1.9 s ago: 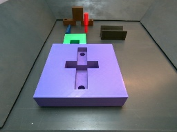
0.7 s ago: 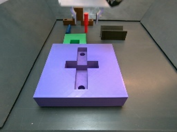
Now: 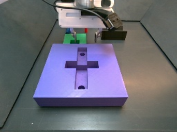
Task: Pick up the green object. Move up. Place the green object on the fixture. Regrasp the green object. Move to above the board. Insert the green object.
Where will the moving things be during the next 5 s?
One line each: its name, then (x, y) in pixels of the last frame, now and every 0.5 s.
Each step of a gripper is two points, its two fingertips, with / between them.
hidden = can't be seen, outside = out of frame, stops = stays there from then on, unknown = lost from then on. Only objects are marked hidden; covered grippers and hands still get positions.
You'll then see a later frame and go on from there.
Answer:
green U-shaped block: (75, 40) (75, 40) (75, 40) (76, 40) (77, 40) (77, 39) (78, 37) (77, 29) (88, 25) (99, 20) (109, 14)
gripper: (95, 41)/(76, 41) (94, 46)/(76, 46) (94, 47)/(75, 47) (88, 48)/(80, 48) (88, 47)/(80, 47) (88, 45)/(80, 45) (90, 44)/(82, 44) (90, 35)/(81, 35) (103, 29)/(93, 29) (115, 21)/(104, 22) (127, 15)/(116, 15)

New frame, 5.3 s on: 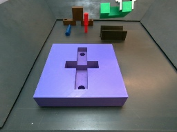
green U-shaped block: (115, 10) (114, 17) (111, 19) (113, 18) (116, 22) (116, 24) (116, 27) (115, 28) stops
gripper: (131, 9)/(120, 10) (128, 17)/(119, 17) (125, 19)/(116, 19) (127, 18)/(119, 17) (130, 20)/(122, 20) (128, 27)/(120, 27) (137, 22)/(119, 23) (142, 9)/(123, 9) (143, 6)/(124, 4) (139, 2)/(121, 0) (139, 0)/outside

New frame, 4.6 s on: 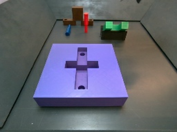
gripper: (137, 1)/outside (141, 0)/(122, 0) (142, 10)/(122, 8) (142, 18)/(124, 15) (141, 19)/(122, 17) (136, 23)/(118, 21) (134, 27)/(117, 25) (133, 28)/(116, 26) (128, 28)/(120, 27) (127, 27)/(119, 27) (126, 28)/(119, 27)

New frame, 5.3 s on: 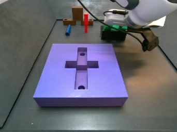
green U-shaped block: (115, 28) (123, 1) hidden hidden hidden (70, 0) (73, 12) (79, 32) (84, 46) (83, 51) (81, 54)
gripper: (127, 27)/(119, 27) (136, 0)/outside outside outside outside outside outside (103, 26)/(88, 25) (105, 46)/(92, 46) (104, 45)/(91, 45) (99, 47)/(86, 48)

